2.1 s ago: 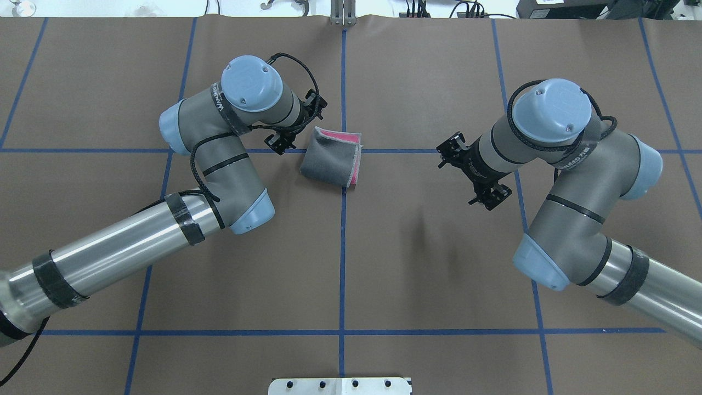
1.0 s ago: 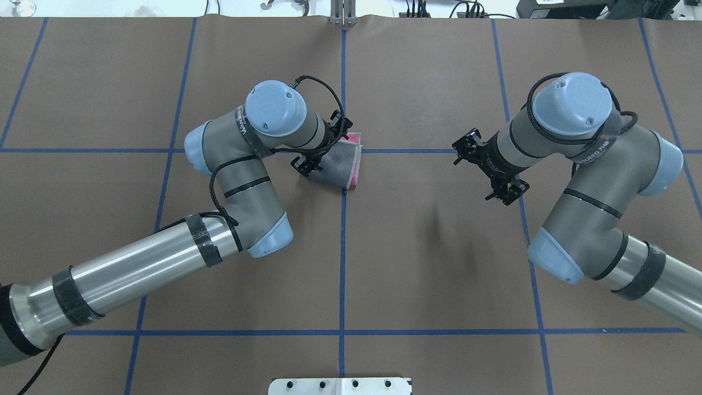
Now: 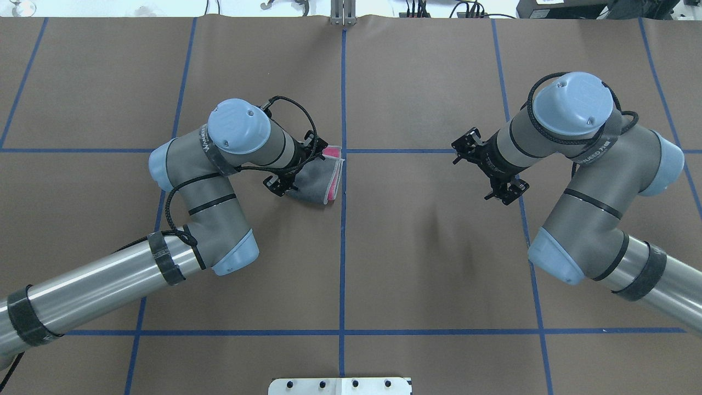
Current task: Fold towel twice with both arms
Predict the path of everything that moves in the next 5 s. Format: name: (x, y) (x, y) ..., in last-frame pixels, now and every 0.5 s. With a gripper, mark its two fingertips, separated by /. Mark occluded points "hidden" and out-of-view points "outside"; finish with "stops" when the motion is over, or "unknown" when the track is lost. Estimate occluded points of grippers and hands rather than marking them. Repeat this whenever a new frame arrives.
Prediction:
robot's left gripper: (298, 186)/(323, 159) (295, 183)/(321, 154) (289, 184)/(314, 156) (283, 185)/(308, 157) (273, 184)/(298, 156) (265, 166)/(290, 136) (269, 152)/(290, 129) (270, 136)/(291, 115) (287, 138)/(310, 117) (296, 142)/(310, 130) (290, 157)/(301, 148)
robot's right gripper: (459, 164)/(488, 196) (457, 163)/(486, 195) (457, 163)/(486, 195) (457, 163)/(486, 195) (455, 163)/(484, 195) (447, 161)/(476, 193) (446, 161)/(475, 193) (451, 150)/(481, 182) (463, 136)/(494, 167) stops

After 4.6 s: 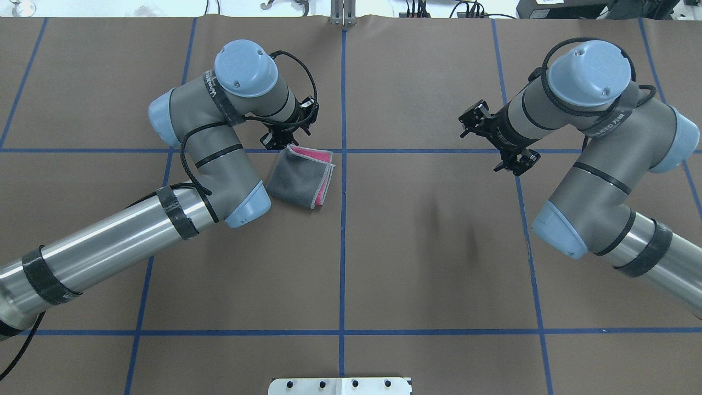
robot's left gripper: (296, 144)/(307, 134) (289, 158)/(300, 150) (291, 163)/(301, 154) (291, 163)/(302, 155) (293, 162)/(302, 155) (299, 157)/(300, 157) (301, 151)/(301, 151) (297, 144)/(301, 140) (285, 135)/(311, 111) (278, 120)/(307, 94) (203, 122)/(240, 105)
robot's right gripper: (466, 137)/(497, 167) (466, 137)/(497, 167) (466, 137)/(496, 167) (466, 137)/(497, 167) (466, 137)/(497, 168) (466, 137)/(496, 168) (466, 138)/(497, 168) (467, 139)/(497, 169) (467, 141)/(497, 171) (471, 133)/(503, 162) (508, 112)/(547, 135)

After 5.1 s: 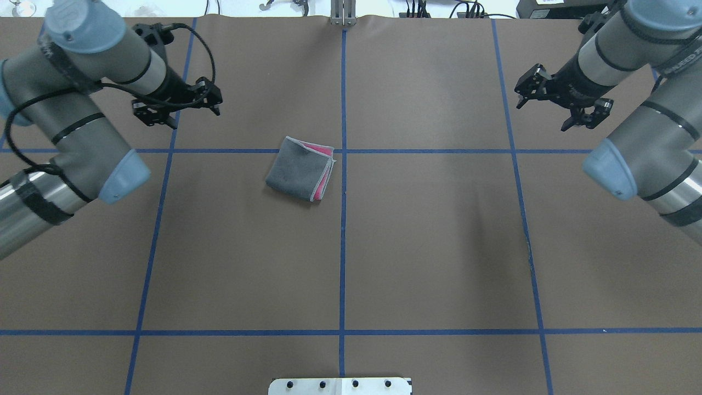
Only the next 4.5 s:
robot's left gripper: (170, 127)/(210, 116) (30, 130)/(73, 135) outside outside outside outside outside outside outside outside
robot's right gripper: (525, 106)/(566, 126) (600, 104)/(646, 113) (680, 125)/outside outside outside outside outside outside stops

